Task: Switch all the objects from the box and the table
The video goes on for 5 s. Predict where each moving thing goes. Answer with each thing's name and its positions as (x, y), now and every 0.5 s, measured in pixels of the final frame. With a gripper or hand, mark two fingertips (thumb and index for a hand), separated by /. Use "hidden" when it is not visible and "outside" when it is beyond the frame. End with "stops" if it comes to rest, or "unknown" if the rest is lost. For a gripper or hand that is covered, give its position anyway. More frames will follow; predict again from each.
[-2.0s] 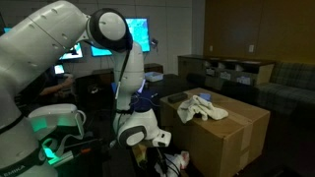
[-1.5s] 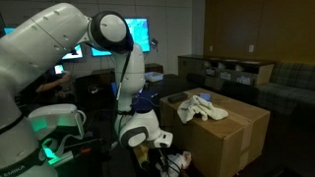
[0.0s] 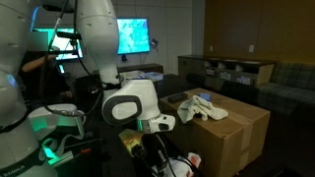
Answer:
white plastic bag: (180, 168) (200, 157) (224, 126) (233, 102) (231, 97) (234, 100) (237, 104) stops
operator's hand: (54, 51)/(58, 51) (64, 44)/(68, 45) (75, 45)/(79, 46) (84, 44)/(88, 45) (93, 48)/(97, 49) (97, 52)/(101, 53) (96, 52)/(100, 53) (93, 49)/(96, 50) (90, 47)/(94, 49) (91, 50)/(95, 51) (94, 52)/(98, 53)
gripper: (161, 175)/(160, 174) (183, 161)/(182, 160) (210, 131)/(208, 131) (220, 108)/(218, 108) (221, 104)/(220, 104) (227, 105)/(225, 105) (231, 110)/(229, 110) (240, 105)/(227, 106) (240, 96)/(221, 99) (225, 97)/(208, 99) (220, 99)/(204, 101)

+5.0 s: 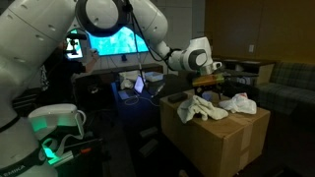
operator's hand: (94, 52)/(98, 53) (95, 48)/(99, 49) (94, 48)/(97, 49) (94, 50)/(97, 51) (95, 52)/(99, 53) (97, 53)/(100, 54) (96, 53)/(100, 54) (95, 52)/(99, 53) (94, 51)/(98, 52) (89, 52)/(93, 53) (82, 50)/(86, 51)
gripper: (220, 99)/(204, 101) (219, 100)/(203, 101) (221, 95)/(204, 96) (216, 95)/(200, 96) (212, 98)/(197, 98) (211, 101)/(195, 99) (211, 101)/(196, 100) (211, 102)/(196, 101) (210, 102)/(200, 101) (210, 99)/(203, 99) (211, 95)/(205, 95)

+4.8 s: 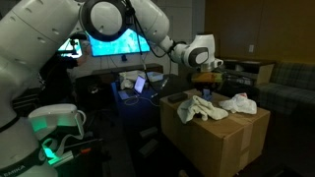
blue cloth: (207, 95) (206, 94) (195, 97) (181, 100) (164, 113) (158, 128) (158, 142) (158, 156) (163, 165) (164, 169) (164, 170)
operator's hand: (85, 53)/(88, 54) (78, 45)/(82, 46) (69, 42)/(73, 43) (61, 44)/(65, 45) (63, 54)/(67, 55) (67, 63)/(71, 64) (68, 68)/(72, 69) (70, 73)/(74, 74) (69, 73)/(73, 75) (67, 69)/(71, 70) (66, 67)/(70, 68)
gripper: (211, 97)/(204, 96) (210, 94)/(204, 94) (197, 97)/(193, 97) (181, 100)/(177, 99) (162, 114)/(158, 113) (155, 132)/(151, 130) (153, 149)/(150, 146) (155, 159)/(153, 156) (161, 166)/(158, 163) (169, 170)/(160, 161) (161, 159)/(151, 149)

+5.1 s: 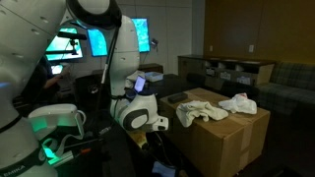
operator's hand: (66, 66)/(70, 68) (67, 68)/(71, 69) (67, 71)/(71, 72) (68, 72)/(72, 73) (70, 72)/(74, 74) stops
gripper: (159, 157)/(149, 147) (147, 147)/(138, 138) (145, 145)/(136, 136) (138, 146)/(129, 138) (140, 144)/(130, 136) (144, 144)/(134, 138) (146, 148)/(136, 141) (149, 149)/(138, 143) (150, 149)/(139, 143) (151, 147)/(141, 141) (153, 146)/(142, 141)

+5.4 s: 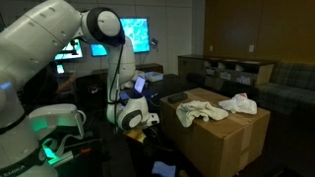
dark rectangular eraser: (149, 147) hidden hidden hidden (148, 149) (146, 141) (152, 126) (162, 108) (179, 92) (192, 90) (200, 91)
operator's hand: (71, 74)/(75, 76) (72, 76)/(76, 77) (72, 76)/(76, 78) (68, 72)/(72, 73) (65, 66)/(69, 67) (63, 56)/(67, 57) (68, 51)/(72, 52) (74, 47)/(78, 48) (86, 46)/(90, 48) (94, 47)/(97, 48) (97, 49)/(100, 50)
gripper: (154, 147)/(143, 142) (155, 152)/(144, 146) (154, 155)/(144, 149) (153, 154)/(146, 151) (149, 154)/(142, 150) (144, 143)/(137, 140) (151, 126)/(143, 122) (162, 109)/(154, 106) (182, 95)/(173, 93) (198, 94)/(189, 93) (207, 95)/(198, 93)

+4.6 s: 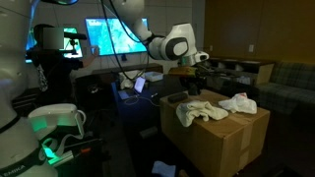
dark rectangular eraser: (194, 90) (201, 92) (204, 96) stops
operator's hand: (95, 47)/(98, 48) (97, 50)/(100, 51) (97, 52)/(101, 53) (93, 50)/(97, 51) (89, 50)/(92, 51) (85, 49)/(88, 50) (81, 49)/(85, 50) (81, 51)/(85, 52) (82, 52)/(85, 53) stops
gripper: (200, 95)/(191, 93) (208, 95)/(199, 94) (209, 99)/(200, 98) (212, 99)/(199, 97) (217, 93)/(203, 91) (209, 93)/(197, 90) (196, 97)/(185, 93) (186, 99)/(176, 95) (182, 100)/(172, 95) stops

